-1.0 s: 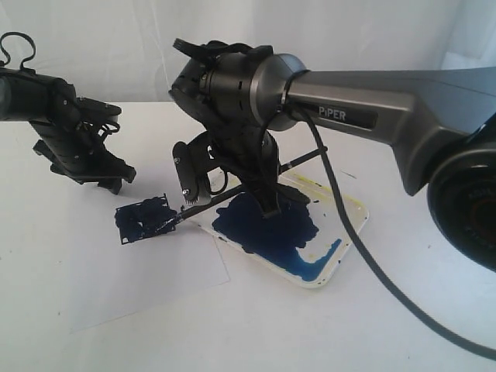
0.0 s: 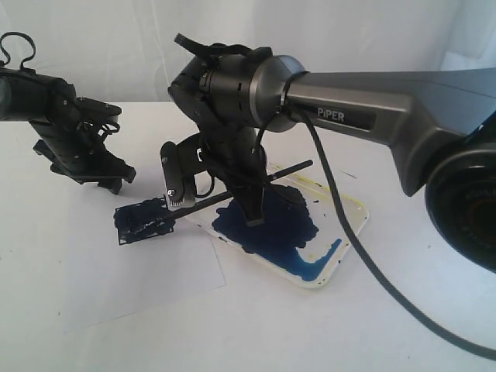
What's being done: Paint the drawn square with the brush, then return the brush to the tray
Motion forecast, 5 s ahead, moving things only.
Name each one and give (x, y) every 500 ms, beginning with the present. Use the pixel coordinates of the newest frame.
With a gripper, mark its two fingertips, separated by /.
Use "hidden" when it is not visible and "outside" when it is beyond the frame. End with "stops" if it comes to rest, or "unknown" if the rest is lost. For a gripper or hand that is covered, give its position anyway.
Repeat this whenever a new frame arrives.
black paintbrush: (226, 196) (221, 198) (221, 197) (236, 189) (237, 185) (234, 169) (262, 152) (348, 168) (347, 176) (345, 184) (342, 195)
robot's right gripper: (252, 192)/(250, 184) (253, 193)/(251, 185) (249, 194)/(247, 186) (267, 184)/(264, 176) (270, 180)/(268, 172) (268, 164)/(266, 156) (293, 153)/(292, 145) (372, 172)/(370, 165) (385, 178)/(382, 171) (377, 186)/(374, 179) (376, 198)/(371, 185)

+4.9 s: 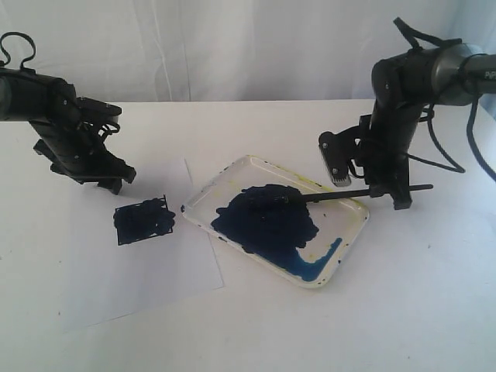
robot's left gripper: (86, 180)/(124, 188) (83, 178)/(126, 187) (78, 137)/(119, 144) (51, 155)/(54, 156) (33, 186)/(36, 186) outside outside outside outside outside outside
robot's right gripper: (376, 197)/(371, 184) (377, 192)/(373, 178) (351, 167)/(353, 154) (367, 170)/(368, 169) (427, 190)/(427, 190) (469, 157)/(469, 157) outside outside outside outside outside

